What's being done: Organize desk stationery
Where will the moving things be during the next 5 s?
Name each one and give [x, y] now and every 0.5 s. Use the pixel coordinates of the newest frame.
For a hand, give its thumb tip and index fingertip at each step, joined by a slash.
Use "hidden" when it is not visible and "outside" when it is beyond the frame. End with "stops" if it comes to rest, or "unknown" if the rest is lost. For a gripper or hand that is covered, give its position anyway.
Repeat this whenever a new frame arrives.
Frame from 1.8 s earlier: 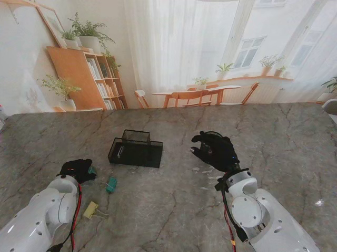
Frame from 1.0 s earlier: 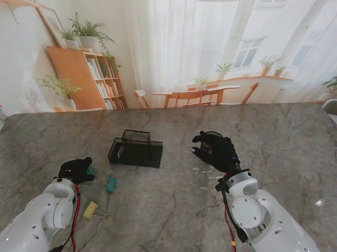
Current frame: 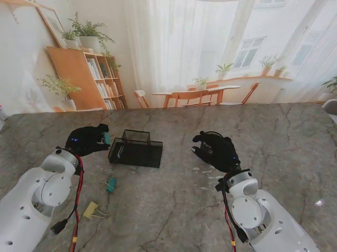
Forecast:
teal binder clip: [106, 138] [125, 130] [136, 129] [136, 133] [135, 134] [137, 135] [136, 145] stops
left robot hand: [109, 146]/[107, 130] [127, 137]/[126, 121] [136, 137]/[137, 122] [135, 141]/[137, 125] [135, 141]/[138, 128] [137, 144]/[141, 127] [139, 148]/[141, 125] [138, 141]/[141, 116] [135, 143]/[137, 114] [127, 167]/[129, 139] [109, 200]/[116, 171]

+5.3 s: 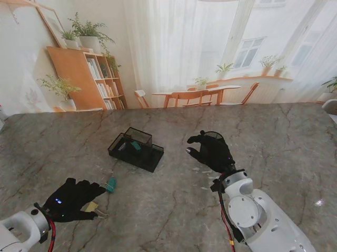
yellow binder clip: [93, 211] [93, 211] [93, 211] [93, 211] [92, 210] [91, 207] [96, 189] [113, 160] [130, 140] [136, 133] [137, 132]
left robot hand: [97, 216]/[105, 190] [85, 230]/[97, 202] [85, 227]/[97, 203] [87, 219]/[99, 202] [87, 216]/[99, 200] [85, 214]/[98, 199] [90, 196]/[103, 182] [107, 168]/[120, 153] [125, 147]/[136, 133] [131, 140]/[142, 127] [132, 139]/[144, 127]

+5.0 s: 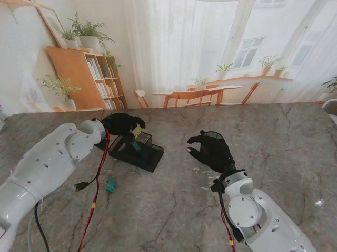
yellow binder clip: [137, 132] [143, 141] [145, 146] stops
left robot hand: [132, 139]/[144, 127] [136, 141]/[144, 130] [138, 139]/[144, 126] [136, 134]/[144, 115] [134, 157]/[142, 133] [128, 187]/[135, 161] [118, 195]/[126, 171] [112, 195]/[120, 175] [112, 191]/[121, 176] stops

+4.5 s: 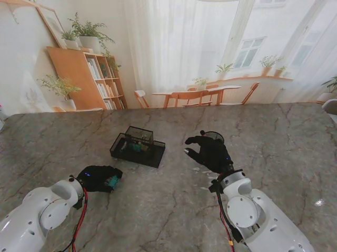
teal binder clip: [113, 182] [112, 183] [112, 182] [116, 171] [126, 150] [137, 128] [139, 134] [140, 139] [140, 143] stops
left robot hand: [113, 191]/[121, 175] [111, 193]/[120, 177] [111, 191]/[120, 175] [116, 173]/[123, 163] [126, 151]/[133, 142] [137, 130]/[144, 120] [140, 131]/[146, 123] [143, 133]/[149, 125] [145, 139]/[156, 115] [144, 144]/[155, 122] [143, 144]/[154, 126]

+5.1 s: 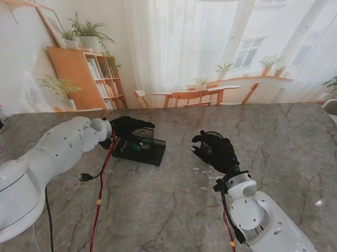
teal binder clip: [137, 146] [134, 151] [118, 159] [97, 171] [88, 177] stops
yellow binder clip: [145, 145] [142, 149] [127, 157] [107, 168] [97, 173] [96, 173] [97, 173] stops
teal binder clip: [142, 142] [140, 145] [126, 153] [105, 165] [96, 170] [95, 170] [95, 170] [95, 171] stops
black mesh desk organizer: [139, 147] [136, 151] [120, 159] [100, 171] [91, 176] stops
left robot hand: [143, 144]/[154, 127] [139, 149]/[148, 133] [123, 158]/[131, 141] [102, 171]/[107, 152] [92, 177]/[96, 156] [91, 175]/[96, 155] [92, 174]/[100, 155] [92, 174]/[103, 155] [97, 173]/[104, 152] [100, 156]/[108, 129] [132, 157]/[134, 129]
right robot hand: [191, 149]/[192, 141] [191, 149]/[192, 141] [190, 149]/[191, 141] [188, 149]/[189, 142] [186, 150]/[187, 143] [186, 150]/[187, 143] [185, 150]/[186, 144] [185, 151]/[186, 144] [184, 151]/[185, 144] [187, 150]/[188, 142] [191, 149]/[192, 140]

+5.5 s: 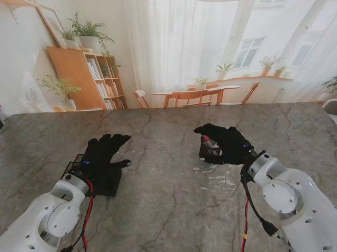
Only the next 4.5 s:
round black mesh pen cup with markers: [211, 146] [211, 146] [211, 147] [211, 148] [203, 151] [184, 157] [170, 167] [169, 173] stops
left robot hand: [131, 163]/[130, 138] [127, 164]/[126, 138] [126, 163]/[125, 139] [125, 163]/[124, 139] [125, 163]/[123, 138] stops
right robot hand: [201, 159]/[194, 131] [202, 149]/[199, 121] [205, 151]/[198, 127] [206, 154]/[199, 132] [198, 157]/[191, 136] [179, 162]/[170, 144] [164, 171]/[154, 155] [163, 180]/[149, 159] [163, 181]/[150, 159] [156, 161]/[150, 138]

